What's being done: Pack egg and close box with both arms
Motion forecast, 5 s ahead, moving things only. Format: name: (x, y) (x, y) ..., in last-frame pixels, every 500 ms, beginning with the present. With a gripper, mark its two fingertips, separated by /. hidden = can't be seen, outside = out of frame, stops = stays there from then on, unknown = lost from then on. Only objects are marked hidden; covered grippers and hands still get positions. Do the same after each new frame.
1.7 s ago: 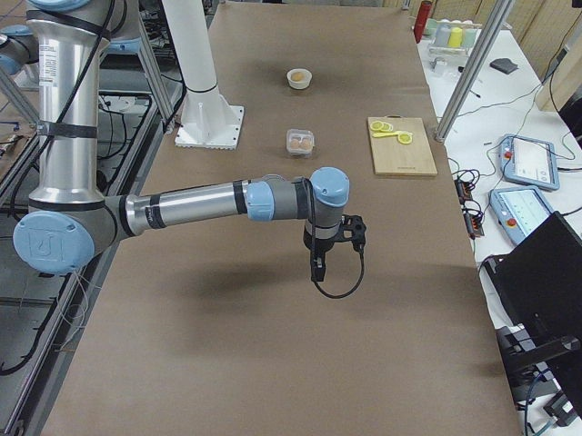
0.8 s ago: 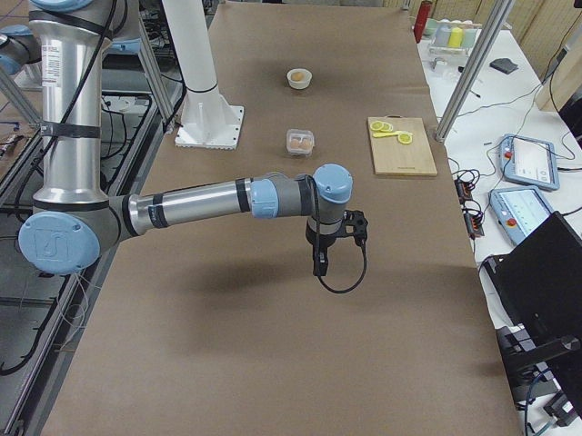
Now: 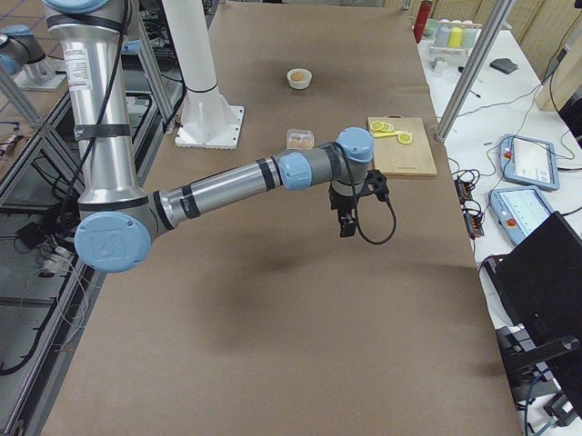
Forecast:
robot's left gripper: outside outside (336, 3)/(332, 8) (318, 27)/(318, 31) (300, 47)/(303, 54) (292, 58)/(295, 66) (290, 61)/(292, 69) (288, 63)/(290, 71) (289, 65)/(291, 72) (291, 67)/(291, 71) (296, 62)/(297, 66)
robot's right gripper: (334, 210)/(343, 235) (342, 185)/(352, 208) (342, 166)/(353, 186) (338, 154)/(346, 173) stops

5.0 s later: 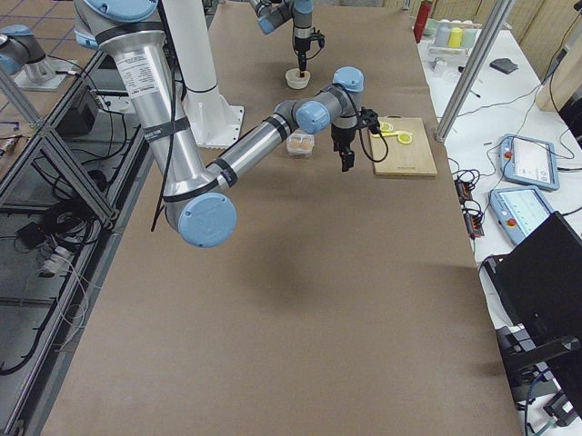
brown egg: (302, 74) (312, 76) (322, 77) hidden hidden hidden hidden hidden (296, 135) stops
robot's left gripper: (297, 61)/(298, 65) (310, 60)/(308, 63) (322, 70)/(319, 72) (322, 88)/(317, 89) (312, 110)/(304, 112) (302, 118)/(293, 118) (300, 121)/(292, 121) (297, 124)/(288, 124) (296, 124)/(288, 125) (296, 124)/(287, 124) (299, 120)/(282, 122)

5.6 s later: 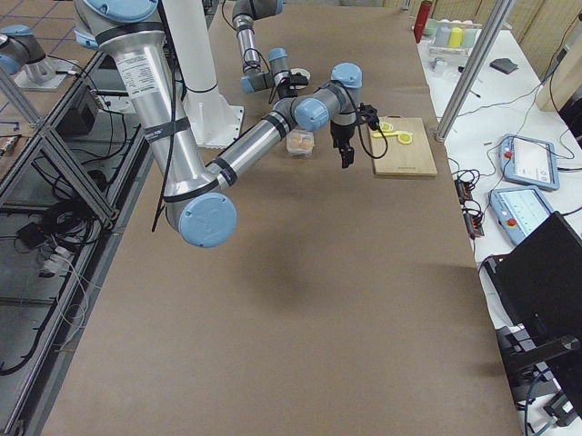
robot's left gripper: (301, 117)/(284, 118) (310, 111)/(296, 111) (326, 95)/(315, 96) (343, 64)/(335, 64) (346, 44)/(342, 44) (345, 41)/(342, 40) (349, 33)/(346, 33) (359, 8)/(358, 9) outside outside outside
robot's right gripper: (336, 148)/(345, 167) (336, 147)/(343, 166) (329, 140)/(333, 159) (318, 148)/(318, 152) (303, 144)/(303, 144) (295, 132)/(295, 132) (304, 118)/(304, 118) (324, 123)/(324, 123) (348, 139)/(349, 149) (365, 165)/(370, 185) (357, 216)/(363, 240)

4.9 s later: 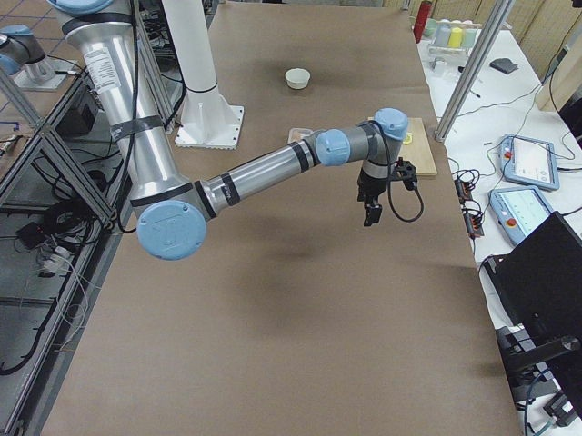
robot's right gripper: (360, 205)/(366, 228) (336, 256)/(341, 285) (316, 278)/(319, 308) (318, 274)/(321, 304) (320, 268)/(322, 298) (321, 267)/(323, 297) stops

